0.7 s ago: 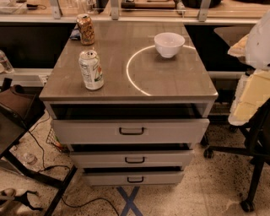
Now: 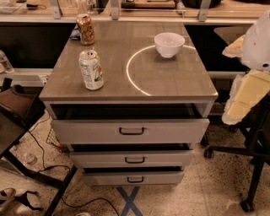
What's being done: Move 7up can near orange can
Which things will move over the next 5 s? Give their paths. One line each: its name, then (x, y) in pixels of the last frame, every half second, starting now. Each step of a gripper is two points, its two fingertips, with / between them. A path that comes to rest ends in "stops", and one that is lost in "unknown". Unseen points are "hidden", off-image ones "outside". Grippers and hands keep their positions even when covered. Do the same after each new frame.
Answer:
robot gripper: (227, 119)/(224, 52) (202, 109)/(212, 49) (177, 98)/(199, 45) (155, 86)/(188, 38) (140, 76)/(178, 30) (108, 68)/(149, 29) (85, 67)/(128, 35) (76, 73)/(119, 46) (75, 71)/(106, 53) (76, 67)/(96, 57) (75, 67)/(94, 57)

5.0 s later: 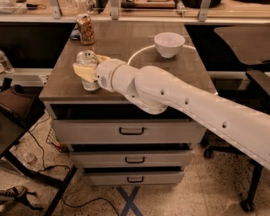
white 7up can: (89, 70) (78, 54) (68, 38) (58, 26) (43, 32) (47, 31) (63, 24) (85, 14) (108, 5) (116, 9) (116, 20)
robot gripper: (75, 67)/(94, 57) (64, 48)/(84, 39) (53, 29)/(74, 21) (42, 16)/(64, 9) (27, 24)/(49, 18) (31, 23)/(53, 16) (48, 17)/(69, 12) (72, 9)/(91, 6) (95, 0)/(114, 0) (104, 3)/(122, 0) (105, 15)/(123, 10)

